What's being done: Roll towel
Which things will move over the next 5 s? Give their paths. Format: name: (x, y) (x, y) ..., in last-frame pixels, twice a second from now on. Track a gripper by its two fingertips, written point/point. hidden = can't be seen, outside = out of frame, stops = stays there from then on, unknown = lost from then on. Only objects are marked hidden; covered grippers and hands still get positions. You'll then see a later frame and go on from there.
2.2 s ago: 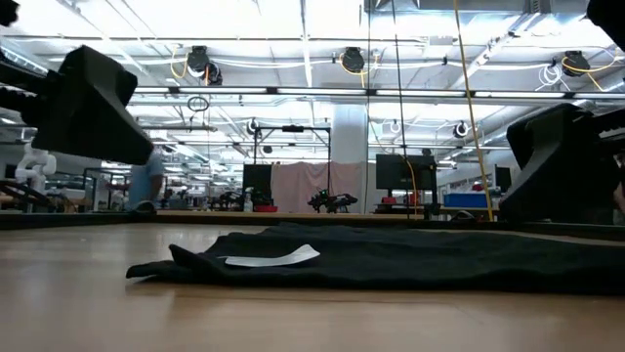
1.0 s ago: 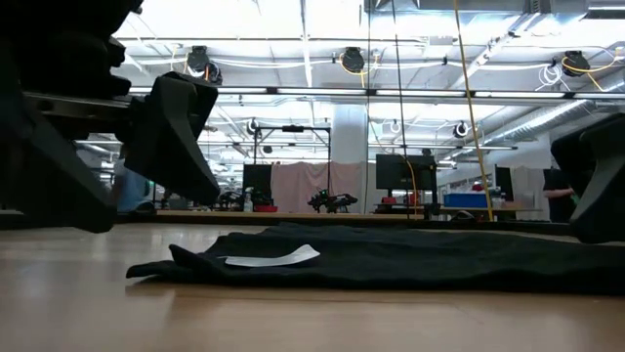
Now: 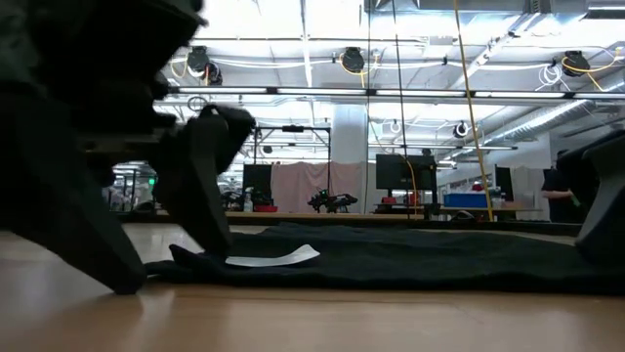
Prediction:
black towel: (400, 259) (406, 261) (407, 262) (409, 262) (410, 264) (422, 247) (422, 228) (420, 204) (438, 181) (439, 181) (432, 179)
robot's left gripper: (228, 264)/(150, 295) (196, 297)/(192, 299) (202, 285)/(200, 286) (207, 279)/(205, 280) (220, 267)/(218, 267) (205, 189)/(204, 188) (265, 210)/(265, 208) (335, 114)/(335, 111) (368, 79)/(368, 75) (365, 83)/(365, 79) (313, 122)/(313, 118)
robot's right gripper: outside/(589, 257) outside outside/(621, 214) outside/(599, 254) outside outside outside outside outside outside outside

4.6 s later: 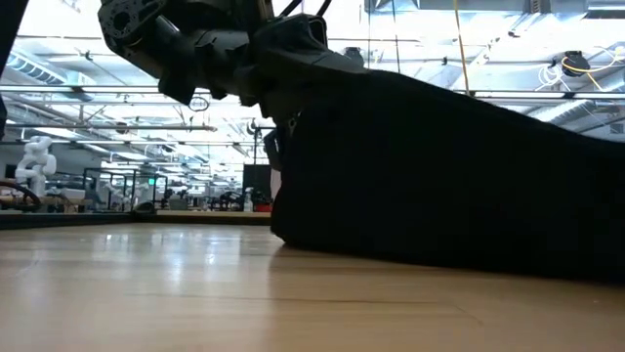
black towel: (439, 182) (430, 178) (417, 200) (400, 188) (421, 228) (388, 200) (374, 203) (397, 264) (389, 273) (386, 276) (385, 271)
robot's left gripper: (364, 84)/(364, 80) (291, 111)/(290, 107) (247, 154)/(245, 150) (200, 136)/(197, 131) (214, 222)/(213, 219) (164, 155)/(160, 149) (201, 176)/(198, 171) (214, 209)/(202, 191) (234, 110)/(172, 42) (211, 52)/outside (259, 104)/(118, 121)

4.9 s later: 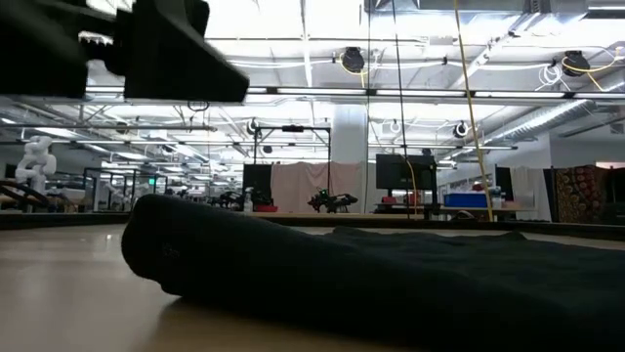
black towel: (386, 276) (381, 251) (376, 226) (371, 200) (347, 166) (322, 132) (334, 176) (347, 221) (360, 257) (372, 249) (352, 194)
robot's left gripper: (248, 92)/(97, 88) (313, 186)/(228, 244) (299, 265)/(274, 284) (218, 121)/(207, 114) (258, 179)/(255, 176) (43, 52)/(31, 41) (20, 161)/(10, 154) (125, 189)/(119, 184) (204, 209)/(202, 206) (200, 198)/(197, 195) (141, 106)/(135, 99)

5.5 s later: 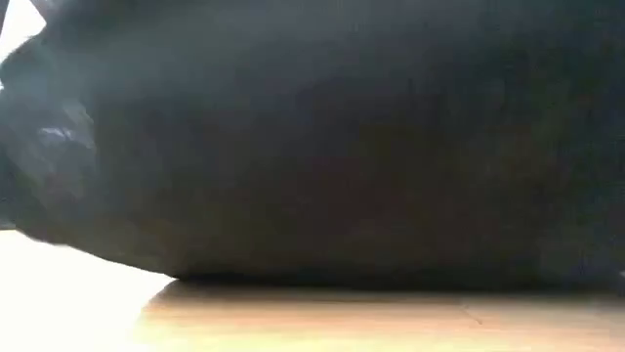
black towel: (332, 139) (356, 193) (377, 243) (382, 252) (388, 248) (398, 237) (400, 168) (393, 198) (391, 210) (400, 220) (425, 147)
robot's left gripper: (82, 22)/(74, 12) (213, 142)/(210, 137) (263, 205)/(252, 188) (264, 146)/(203, 90) (222, 219)/(120, 192) (258, 213)/(217, 213) outside (180, 138)/(127, 132) (250, 70)/(122, 2) (283, 195)/(217, 218) (282, 46)/(281, 46)

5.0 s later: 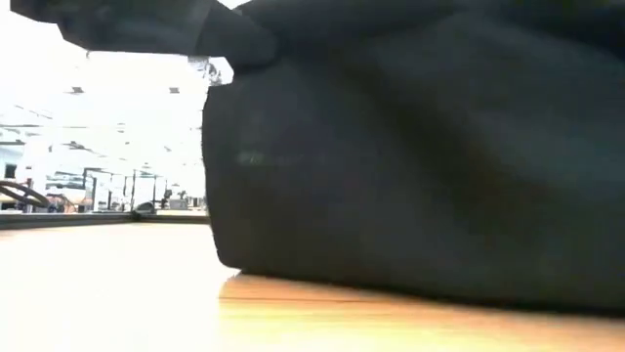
black towel: (425, 147) (371, 154) (347, 176) (403, 196) (447, 206) (442, 181) (436, 203) (388, 175) (300, 170) (252, 186) (224, 205)
robot's left gripper: (282, 46)/(281, 46) (134, 92)/(130, 91) (93, 147)/(88, 145) (328, 201)/(328, 201) (310, 210)/(310, 210) (242, 171)/(242, 170) (273, 197)/(273, 196) (309, 112)/(309, 112) (201, 107)/(201, 107) (128, 149)/(127, 148) (77, 152)/(76, 150)
robot's right gripper: outside outside outside (620, 210)/(620, 210) (570, 205)/(570, 204) outside (553, 176)/(553, 176) (435, 147)/(435, 147) (372, 114)/(372, 114) (408, 152)/(408, 152) (404, 225)/(404, 225)

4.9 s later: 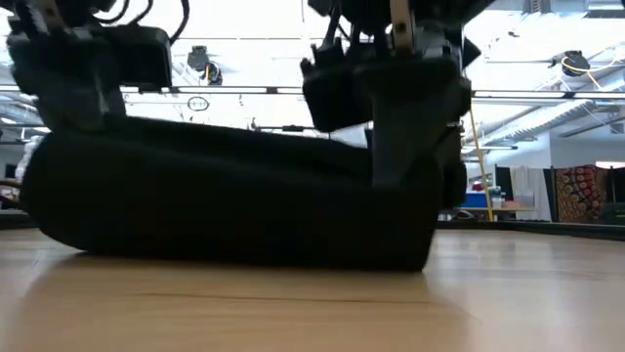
black towel: (225, 199) (221, 219) (228, 221) (239, 213) (239, 214) (226, 222) (202, 236) (177, 231) (190, 237) (195, 238) (207, 243)
robot's left gripper: (90, 145)/(89, 144) (46, 200)/(45, 198) (26, 251)/(25, 250) (25, 252)/(25, 251) (32, 254)/(32, 253) (38, 253)/(38, 252) (43, 255)/(48, 226) (45, 165)/(45, 104) (115, 118)/(98, 61) (140, 107)/outside (140, 208)/(59, 189)
robot's right gripper: (409, 197)/(409, 197) (382, 232)/(382, 232) (379, 196)/(382, 203) (403, 99)/(398, 139) (384, 18)/(354, 53) (334, 180)/(321, 185) (333, 211)/(326, 213) (349, 243)/(342, 243) (358, 201)/(354, 212) (438, 175)/(404, 195) (400, 255)/(383, 247)

